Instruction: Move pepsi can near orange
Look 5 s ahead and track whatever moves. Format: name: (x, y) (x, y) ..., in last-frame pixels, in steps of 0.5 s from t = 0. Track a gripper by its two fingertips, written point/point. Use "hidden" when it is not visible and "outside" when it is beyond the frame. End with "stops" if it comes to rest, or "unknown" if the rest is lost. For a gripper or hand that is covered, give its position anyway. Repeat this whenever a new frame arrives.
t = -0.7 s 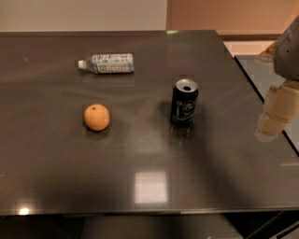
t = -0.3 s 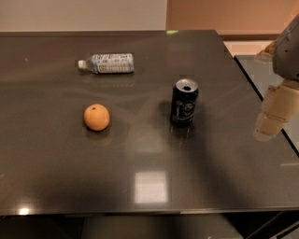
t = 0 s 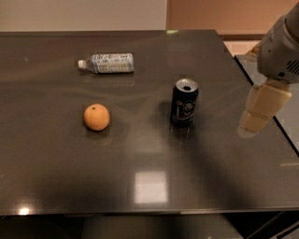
dark blue pepsi can: (184, 103) (184, 103) (184, 103) (184, 103) (184, 103) (184, 102) (174, 101) (158, 101) (144, 107) (132, 113) (125, 115)
robot gripper: (244, 134)/(242, 58) (214, 126)/(218, 57) (194, 121)/(202, 60) (183, 119)/(192, 66) (180, 117)/(188, 73) (181, 107)/(184, 84) (172, 105)/(174, 83) (157, 105)/(160, 83) (143, 111)/(145, 87) (132, 117)/(133, 93) (124, 120)/(126, 95)

